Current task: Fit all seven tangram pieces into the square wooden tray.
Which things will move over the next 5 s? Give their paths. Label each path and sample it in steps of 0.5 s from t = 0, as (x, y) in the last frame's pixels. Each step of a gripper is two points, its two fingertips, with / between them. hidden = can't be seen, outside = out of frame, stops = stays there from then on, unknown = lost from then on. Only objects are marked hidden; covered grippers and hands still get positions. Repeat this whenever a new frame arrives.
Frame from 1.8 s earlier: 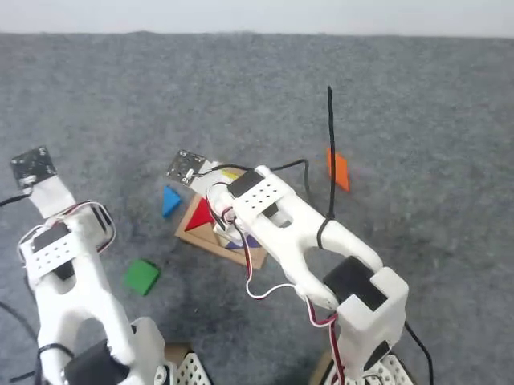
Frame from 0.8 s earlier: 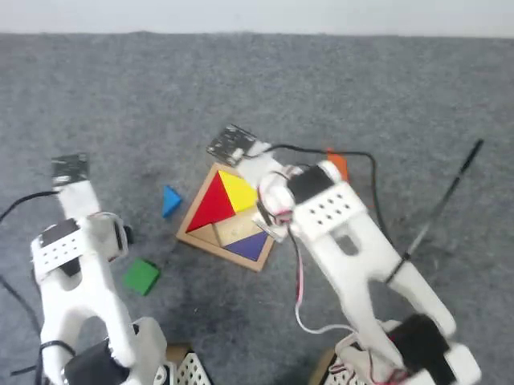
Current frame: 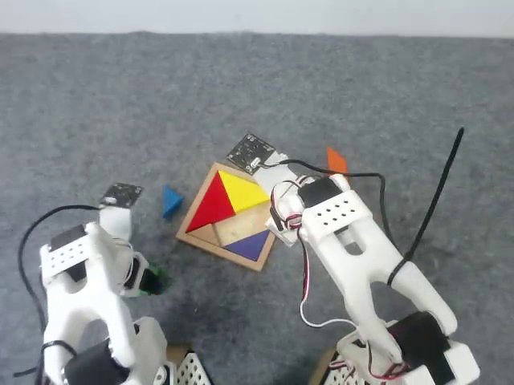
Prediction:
green square piece: (149, 279) (147, 276) (139, 271) (134, 261) (131, 261) (134, 263) (137, 265) (161, 253) (200, 233) (219, 227) (224, 229)
left gripper: (122, 273)/(160, 286) (124, 271)/(155, 285) (124, 268)/(146, 279) (117, 260)/(137, 268) (112, 252)/(147, 261) (117, 254)/(147, 266) (122, 256)/(148, 271) (149, 244)/(167, 265) (190, 223)/(198, 251) (210, 215)/(214, 244) (215, 215)/(221, 241)
right gripper: (284, 230)/(291, 224) (284, 230)/(291, 224) (284, 230)/(291, 224) (284, 230)/(291, 224) (284, 230)/(291, 224) (284, 230)/(291, 224) (284, 230)/(291, 224) (301, 222)/(309, 217) (330, 209)/(339, 205) (343, 203)/(353, 200) (346, 202)/(356, 200)

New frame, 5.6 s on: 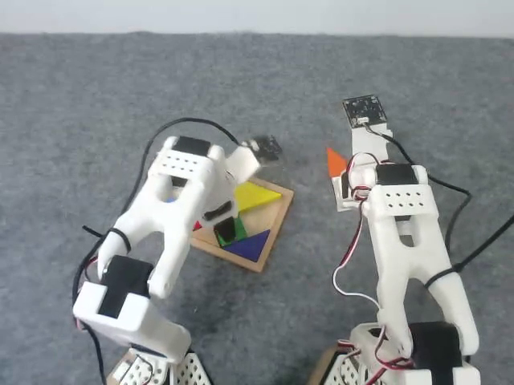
left gripper: (221, 215)/(229, 238) (156, 199)/(173, 204) (131, 193)/(152, 190) (132, 193)/(153, 191) (132, 194)/(153, 191) (132, 194)/(153, 192) (139, 196)/(162, 194) (150, 199)/(177, 197) (159, 202)/(189, 200) (161, 200)/(189, 199) (160, 199)/(186, 197)
right gripper: (350, 201)/(360, 199) (295, 211)/(303, 206) (261, 223)/(269, 217) (250, 233)/(257, 227) (251, 235)/(258, 229) (251, 237)/(258, 231) (257, 238)/(264, 231) (266, 237)/(273, 231) (273, 237)/(280, 230) stops

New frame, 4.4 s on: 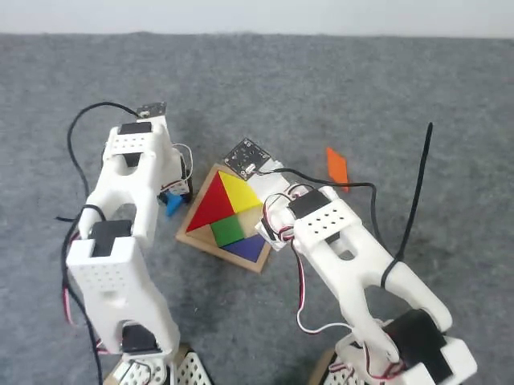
small blue triangle piece: (173, 201) (173, 201) (162, 197) (162, 197) (163, 197) hidden hidden hidden hidden (157, 204) (156, 205)
left gripper: (161, 200)/(189, 199) (161, 200)/(188, 198) (153, 196)/(177, 191) (146, 199)/(179, 194) (152, 197)/(184, 194) (155, 198)/(175, 198) (151, 190)/(174, 196) (147, 184)/(175, 195) (146, 185)/(167, 203) (145, 187)/(158, 210) (146, 194)/(163, 209)

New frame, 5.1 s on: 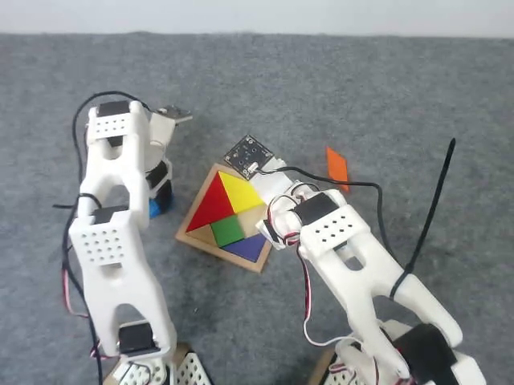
small blue triangle piece: (156, 205) (174, 195) (211, 203) (229, 207) (238, 212) (247, 217) (254, 222) stops
left gripper: (146, 195)/(165, 207) (163, 191)/(185, 196) (200, 197)/(223, 204) (218, 199)/(240, 205) (228, 203)/(250, 209) (236, 207)/(260, 213) (238, 205)/(262, 211) (189, 194)/(213, 193) (136, 201)/(158, 190) (125, 201)/(145, 188) (125, 201)/(145, 188)
right gripper: (274, 236)/(281, 229) (281, 229)/(289, 223) (338, 208)/(348, 206) (352, 205)/(362, 204) (352, 205)/(362, 204) (352, 205)/(362, 204) (348, 206)/(358, 205) (311, 223)/(320, 219) (267, 240)/(274, 234) (256, 238)/(263, 232) (289, 217)/(298, 211)

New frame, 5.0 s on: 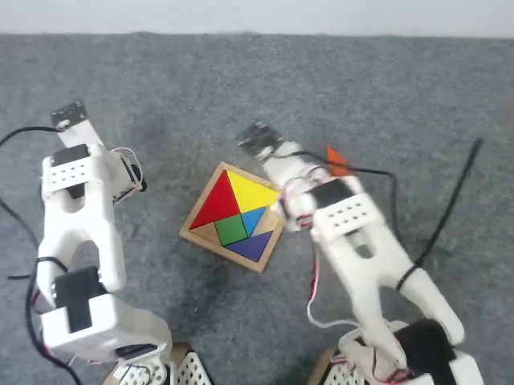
orange parallelogram piece: (337, 169) (337, 169) hidden hidden hidden (342, 174) (349, 172) (361, 171) (370, 181) (275, 191) (264, 197)
left gripper: (125, 201)/(145, 188) (125, 201)/(145, 188) (125, 201)/(145, 188) (125, 201)/(145, 188) (125, 201)/(145, 188) (125, 201)/(145, 188) (125, 201)/(145, 188) (125, 201)/(145, 188) (124, 197)/(137, 186) (126, 209)/(139, 201) (126, 209)/(139, 201)
right gripper: (289, 217)/(298, 211) (314, 189)/(335, 182) (325, 179)/(350, 169) (323, 176)/(349, 164) (325, 175)/(349, 164) (332, 178)/(352, 167) (340, 175)/(358, 166) (352, 169)/(370, 164) (362, 176)/(380, 174) (270, 210)/(286, 210) (257, 213)/(273, 214)

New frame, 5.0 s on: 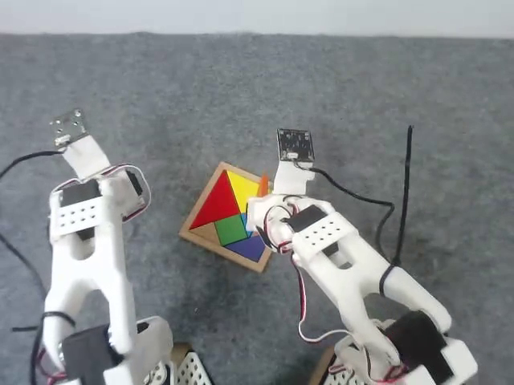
orange parallelogram piece: (264, 197) (258, 204) (261, 213) (270, 221) (270, 221) (270, 221) hidden (269, 221) hidden hidden hidden
right gripper: (257, 213)/(273, 214) (252, 218)/(268, 219) (259, 219)/(278, 221) (275, 217)/(296, 215) (279, 226)/(290, 213) (281, 237)/(282, 226) (266, 235)/(270, 225) (278, 233)/(279, 222) (268, 238)/(269, 228) (262, 234)/(267, 224) (261, 226)/(267, 218)

